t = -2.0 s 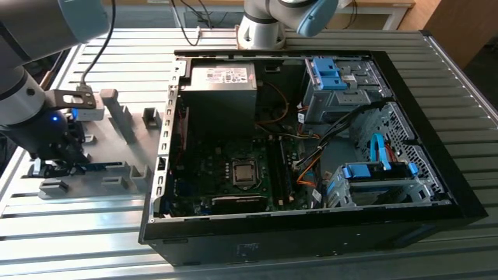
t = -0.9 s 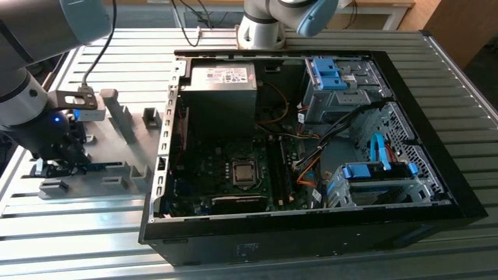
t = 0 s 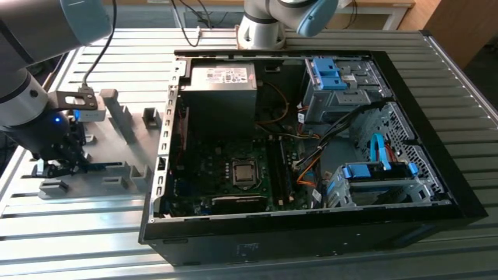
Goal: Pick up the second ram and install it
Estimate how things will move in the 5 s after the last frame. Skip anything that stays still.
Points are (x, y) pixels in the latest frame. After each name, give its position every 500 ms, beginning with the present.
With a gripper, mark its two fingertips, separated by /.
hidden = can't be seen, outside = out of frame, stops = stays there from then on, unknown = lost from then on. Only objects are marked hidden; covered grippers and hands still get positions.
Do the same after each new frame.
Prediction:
blue RAM stick: (73, 170) (73, 170) (73, 172) (73, 172) (73, 172) (73, 171) (73, 171) (72, 170) (72, 170) (71, 168) (66, 162)

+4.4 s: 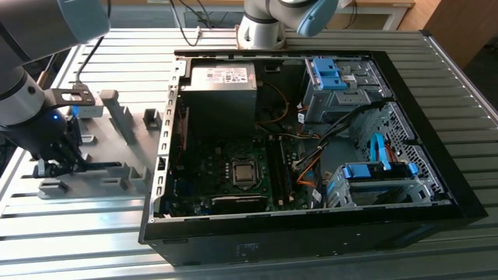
blue RAM stick: (72, 170) (67, 164) (63, 157) (58, 151) (54, 145) (48, 138) (43, 131) (38, 124) (34, 116) (28, 108) (23, 103)
gripper: (83, 167)/(82, 169) (80, 164)/(79, 166) (75, 159)/(74, 161) (69, 153)/(68, 155) (62, 146)/(61, 148) (55, 139)/(54, 141) (47, 130)/(46, 133) (42, 126)/(41, 128) (33, 117)/(32, 120) (24, 107)/(22, 110) (22, 105)/(20, 107)

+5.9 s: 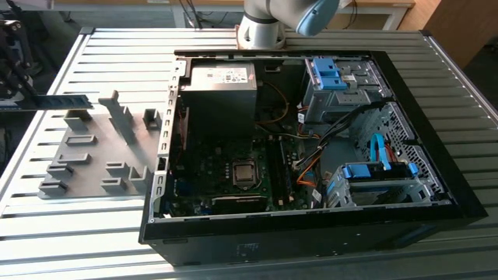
blue RAM stick: (37, 103) (46, 101) (53, 99) (65, 97) (82, 97) (99, 96) (116, 96) (133, 96) (149, 95) (165, 95) (180, 94)
gripper: (38, 106)/(37, 108) (47, 104)/(45, 106) (47, 101)/(46, 103) (62, 101)/(61, 103) (79, 100)/(78, 102) (96, 100)/(95, 102) (112, 100)/(112, 102) (128, 100)/(128, 102) (145, 99)/(144, 101) (160, 99)/(160, 101) (176, 99)/(176, 101)

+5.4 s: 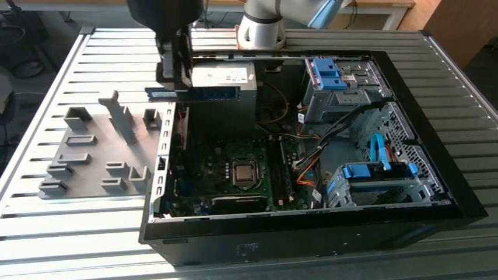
blue RAM stick: (193, 94) (209, 94) (224, 93) (240, 93) (255, 93) (270, 93) (284, 93) (291, 92) stops
gripper: (188, 99)/(188, 101) (204, 98)/(203, 100) (219, 98)/(219, 100) (234, 98)/(234, 100) (249, 97)/(249, 99) (264, 97)/(264, 99) (278, 97)/(278, 99) (282, 97)/(282, 99) stops

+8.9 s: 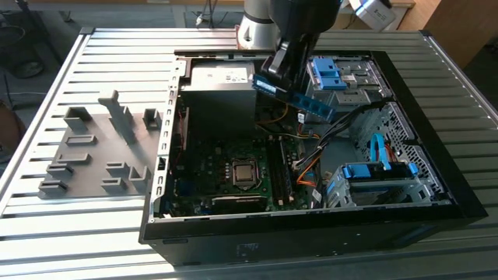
blue RAM stick: (293, 98) (293, 99) (292, 100) (291, 101) (291, 101) (290, 102) (289, 103) (289, 104) (289, 105) (287, 107) (286, 111)

